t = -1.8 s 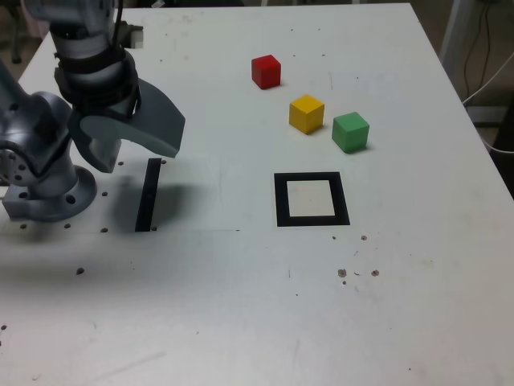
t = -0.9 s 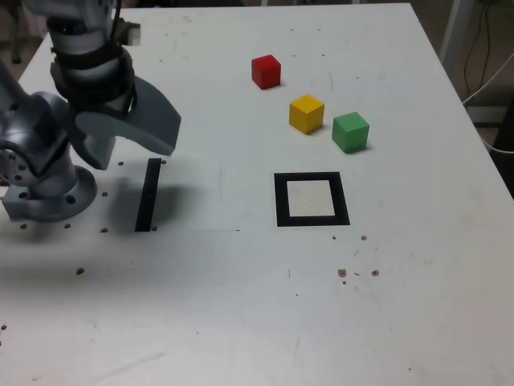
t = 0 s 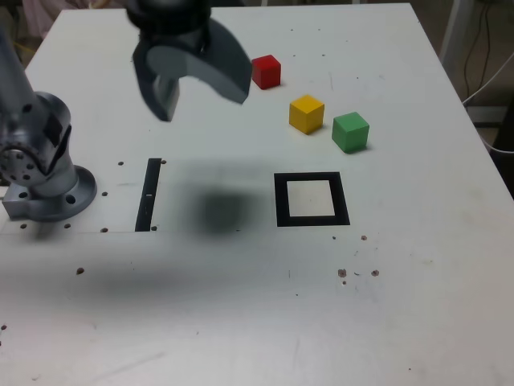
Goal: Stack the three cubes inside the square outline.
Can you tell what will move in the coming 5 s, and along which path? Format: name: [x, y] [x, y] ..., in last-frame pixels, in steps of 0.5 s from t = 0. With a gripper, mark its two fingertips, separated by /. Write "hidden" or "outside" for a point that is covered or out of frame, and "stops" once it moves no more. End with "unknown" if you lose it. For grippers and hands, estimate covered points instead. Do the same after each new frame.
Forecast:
red cube: [266, 72] [266, 72] [266, 72] [266, 72] [266, 72] [266, 72] [266, 72] [265, 72] [264, 75] [266, 87] [267, 100]
gripper: [249, 118]/[174, 109] [307, 76]/[235, 74] [310, 39]/[248, 43] [298, 40]/[243, 41] [298, 66]/[247, 61] [293, 74]/[246, 68] [283, 79]/[248, 75] [282, 79]/[251, 76] [275, 85]/[253, 82] [270, 71]/[255, 70] [276, 89]/[259, 87]

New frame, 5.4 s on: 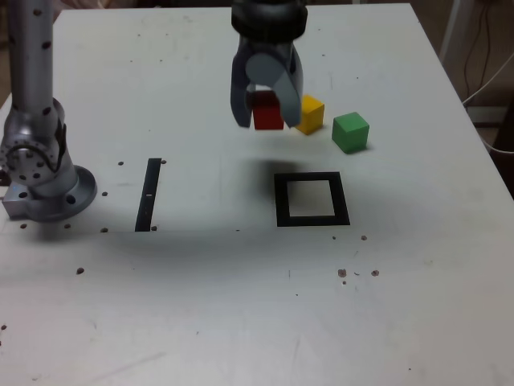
red cube: [267, 110] [286, 155] [297, 173] [312, 179] [312, 184] [306, 184] [309, 182] stops
gripper: [276, 123]/[256, 120] [293, 168]/[273, 164] [305, 186]/[284, 183] [331, 194]/[297, 189] [335, 197]/[295, 192] [352, 200]/[289, 193] [360, 172]/[289, 169] [331, 132]/[261, 130] [327, 92]/[269, 100] [316, 102]/[267, 108] [325, 107]/[283, 114]

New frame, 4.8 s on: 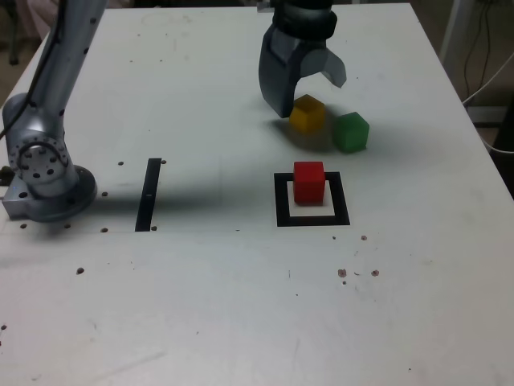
yellow cube: [307, 114] [307, 114] [307, 114] [306, 113] [305, 111] [304, 109] [302, 131] [299, 152] [300, 158] [307, 163] [308, 162]
gripper: [326, 101]/[280, 108] [319, 113]/[285, 119] [313, 123]/[291, 127] [306, 121]/[297, 122] [305, 82]/[302, 83] [296, 118]/[294, 117] [291, 145]/[290, 145] [291, 159]/[287, 159] [296, 166]/[289, 166] [310, 174]/[295, 172] [324, 175]/[295, 172]

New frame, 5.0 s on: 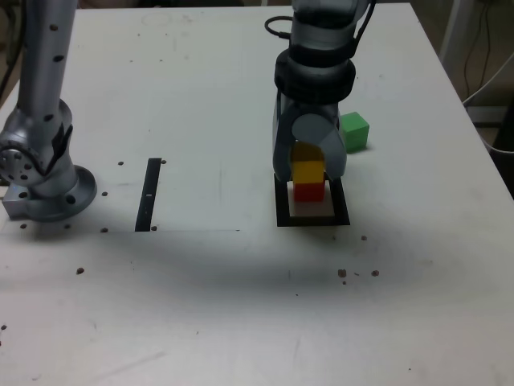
green cube: [350, 132] [350, 132] [350, 132] [350, 132] [350, 132] [350, 132] [350, 132] [350, 132] [349, 132] [346, 130] [342, 122]
gripper: [324, 175]/[295, 172] [366, 171]/[296, 166] [355, 162]/[285, 156] [336, 127]/[263, 116] [370, 103]/[301, 84] [364, 118]/[304, 92] [369, 140]/[316, 107] [357, 156]/[311, 119] [354, 145]/[321, 120] [354, 132]/[338, 121] [338, 127]/[336, 125]

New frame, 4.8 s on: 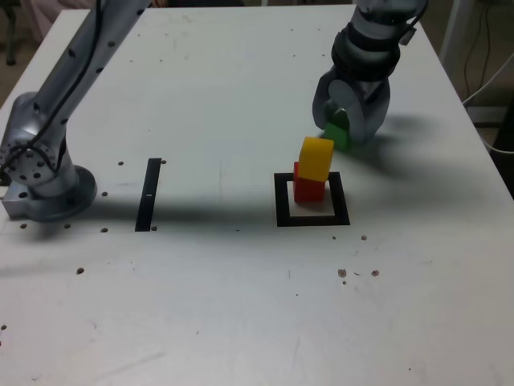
green cube: [341, 129] [342, 111] [336, 85] [318, 73] [297, 90] [302, 114] [315, 131] [314, 128] [312, 127] [312, 129] [315, 132]
gripper: [346, 132]/[336, 125] [343, 107]/[342, 106] [333, 72]/[332, 72] [315, 65]/[313, 65] [281, 91]/[278, 90] [293, 109]/[290, 108] [302, 129]/[299, 129] [306, 127]/[299, 126] [325, 131]/[296, 128] [327, 131]/[293, 128] [331, 136]/[298, 132]

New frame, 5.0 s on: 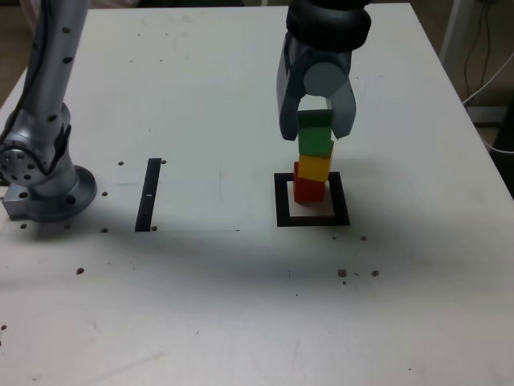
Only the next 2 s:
gripper: [331, 136]/[298, 132] [359, 139]/[296, 131] [360, 132]/[288, 124] [334, 114]/[256, 110] [333, 105]/[251, 110]

